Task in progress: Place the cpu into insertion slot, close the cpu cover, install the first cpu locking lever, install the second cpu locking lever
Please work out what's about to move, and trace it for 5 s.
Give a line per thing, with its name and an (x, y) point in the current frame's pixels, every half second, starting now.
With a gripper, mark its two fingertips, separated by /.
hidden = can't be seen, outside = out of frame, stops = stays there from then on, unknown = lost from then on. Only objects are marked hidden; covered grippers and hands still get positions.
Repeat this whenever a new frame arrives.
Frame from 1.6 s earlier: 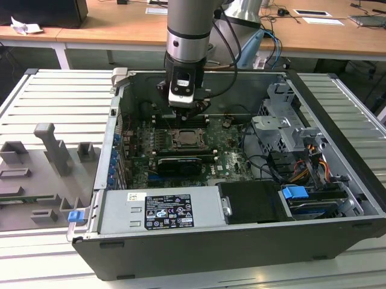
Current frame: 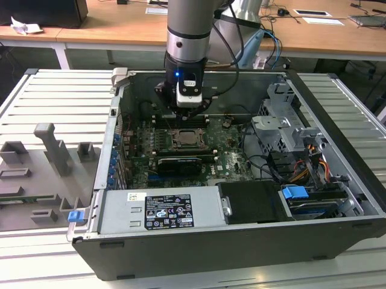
gripper: (180, 128)/(180, 128) (180, 128)/(180, 128) (187, 128)/(186, 128) (188, 128)/(188, 128) (188, 128)/(188, 128) (186, 128)/(186, 128) (185, 127)/(185, 127) (177, 127)/(176, 127) (163, 128)/(163, 128) (159, 126)/(159, 126) (157, 122)/(156, 122)

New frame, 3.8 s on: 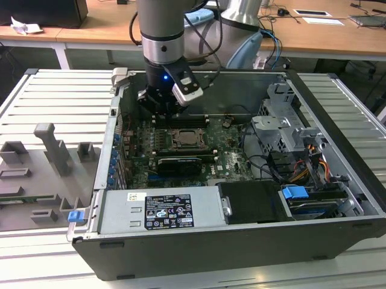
first metal CPU locking lever: (167, 122) (167, 122) (167, 122) (167, 122) (178, 123) (184, 124) stops
gripper: (168, 128)/(168, 128) (160, 127)/(160, 127) (157, 123)/(157, 123) (157, 120)/(156, 120) (159, 118)/(158, 118) (164, 118)/(164, 118) (169, 119)/(169, 119) (172, 121)/(172, 121) (180, 122)/(180, 122) (184, 123)/(183, 123) (185, 123)/(185, 123)

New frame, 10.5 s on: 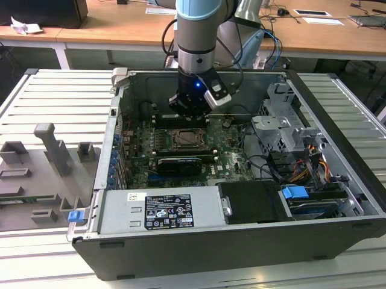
gripper: (193, 128)/(193, 128) (194, 127)/(193, 128) (194, 120)/(194, 121) (194, 123)/(194, 123) (195, 129)/(195, 129) (195, 134)/(195, 134) (195, 139)/(195, 139) (191, 145)/(190, 145) (183, 148)/(183, 148) (177, 152)/(177, 152) (176, 151)/(176, 151)

